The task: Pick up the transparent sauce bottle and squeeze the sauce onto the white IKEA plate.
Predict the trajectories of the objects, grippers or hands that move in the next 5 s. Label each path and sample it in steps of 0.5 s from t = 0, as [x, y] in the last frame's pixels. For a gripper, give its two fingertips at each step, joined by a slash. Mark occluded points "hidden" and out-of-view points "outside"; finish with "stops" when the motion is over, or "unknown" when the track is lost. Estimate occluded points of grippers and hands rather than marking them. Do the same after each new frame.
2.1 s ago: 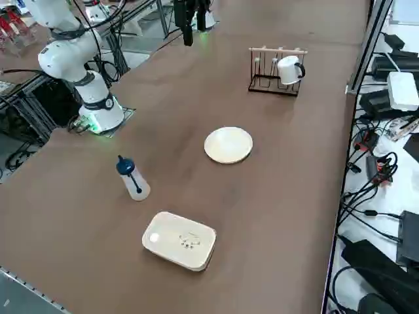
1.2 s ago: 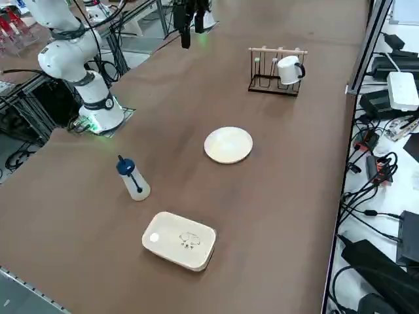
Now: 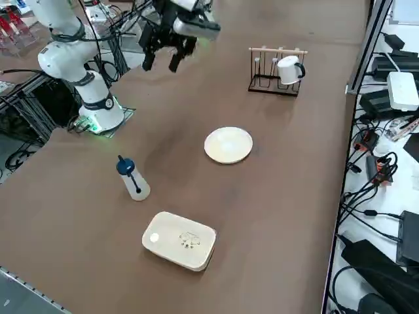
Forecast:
transparent sauce bottle with blue cap: [134, 179] [134, 179] [134, 179] [133, 179] [133, 179] [132, 180] [131, 181] [130, 181] [130, 181] [151, 164] [179, 141]
gripper: [145, 70]/[172, 72] [140, 96]/[166, 110] [142, 115]/[162, 135] [139, 133]/[156, 152] [129, 152]/[142, 168] [122, 160]/[134, 177] [118, 168]/[131, 184] [115, 175]/[128, 191] [114, 180]/[122, 190] [126, 172]/[135, 181] [162, 144]/[171, 151]

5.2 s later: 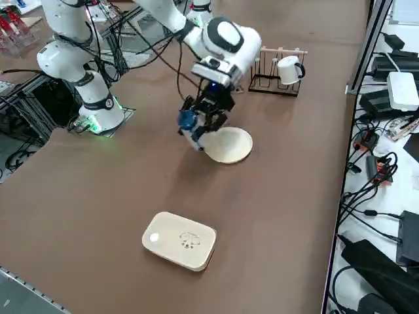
transparent sauce bottle with blue cap: [193, 130] [221, 109] [238, 95] [245, 87] [242, 95] [239, 103] [237, 109] [237, 114] [237, 119] [232, 124] [227, 126]
gripper: [180, 136]/[191, 142] [219, 119]/[230, 123] [231, 103]/[241, 105] [238, 95]/[247, 96] [235, 108]/[245, 110] [230, 114]/[239, 116] [232, 112]/[241, 113] [232, 115]/[241, 116] [233, 117]/[242, 118] [227, 123]/[236, 124] [219, 124]/[229, 125]

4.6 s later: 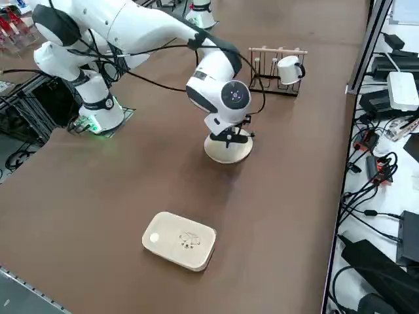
transparent sauce bottle with blue cap: [230, 126] [227, 126] [224, 126] [222, 124] [221, 122] [222, 120] [224, 118] [225, 120] [226, 123] [228, 123] [231, 116]
gripper: [224, 123]/[234, 124] [218, 123]/[228, 124] [216, 120]/[226, 120] [216, 117]/[225, 117] [216, 113]/[226, 113] [220, 111]/[229, 111] [226, 110]/[235, 109] [232, 109]/[242, 109] [233, 117]/[243, 117] [228, 122]/[238, 123] [229, 119]/[239, 120]

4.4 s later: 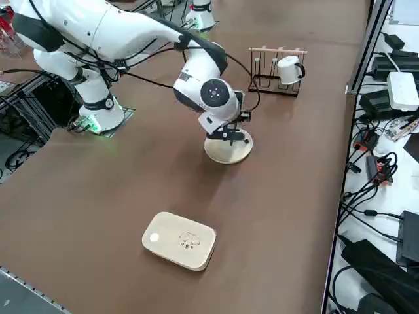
transparent sauce bottle with blue cap: [227, 124] [230, 118] [233, 112] [234, 107] [232, 103] [231, 98] [220, 95] [206, 91] [188, 109] [169, 134] [149, 159]
gripper: [229, 122]/[238, 122] [228, 120]/[238, 121] [229, 117]/[239, 118] [226, 117]/[236, 120] [225, 114]/[235, 117] [221, 108]/[230, 112] [212, 103]/[222, 108] [195, 96]/[204, 104] [180, 108]/[188, 116] [157, 138]/[164, 145] [135, 159]/[141, 166]

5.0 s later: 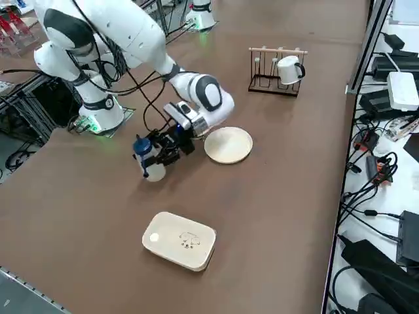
transparent sauce bottle with blue cap: [149, 159] [145, 165] [141, 170] [138, 175] stops
gripper: [135, 159]/[141, 166] [127, 169]/[132, 177] [124, 174]/[130, 181] [123, 175]/[128, 183] [124, 179]/[130, 186] [125, 179]/[131, 187] [126, 172]/[140, 188] [127, 171]/[141, 187] [127, 167]/[141, 183] [137, 159]/[151, 175] [156, 148]/[170, 162]

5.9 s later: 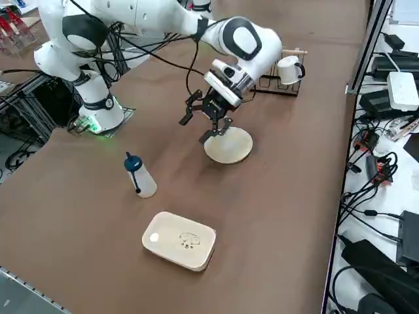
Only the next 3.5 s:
gripper: [181, 125]/[200, 144] [188, 120]/[212, 136] [193, 120]/[218, 131] [186, 120]/[212, 123] [194, 100]/[219, 93] [201, 73]/[222, 59] [204, 52]/[215, 36] [203, 46]/[212, 30]

